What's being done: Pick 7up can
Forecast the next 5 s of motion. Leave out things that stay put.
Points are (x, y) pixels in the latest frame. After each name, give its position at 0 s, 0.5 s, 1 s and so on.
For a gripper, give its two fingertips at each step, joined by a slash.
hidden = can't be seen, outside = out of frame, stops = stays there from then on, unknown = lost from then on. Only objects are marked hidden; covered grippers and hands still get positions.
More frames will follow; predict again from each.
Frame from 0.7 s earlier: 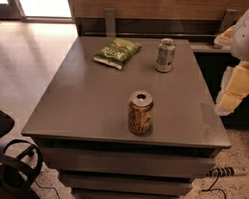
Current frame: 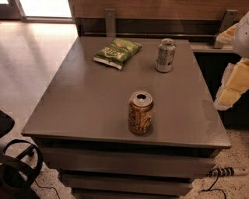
robot gripper: (219, 107)/(217, 38) (215, 100)/(227, 41) (209, 91)/(231, 40) (201, 79)/(231, 37) (190, 70)/(222, 36) (179, 62)/(209, 34) (168, 54)/(196, 31) (167, 54)/(196, 34) (166, 54)/(195, 37) (164, 55)/(193, 39) (161, 58)/(189, 43)

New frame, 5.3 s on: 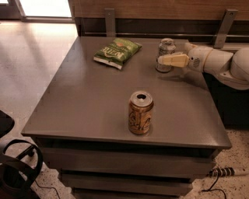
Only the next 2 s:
robot gripper: (160, 60)/(186, 45) (160, 56)/(177, 47) (160, 54)/(172, 48) (160, 54)/(171, 47) (159, 52)/(170, 45)

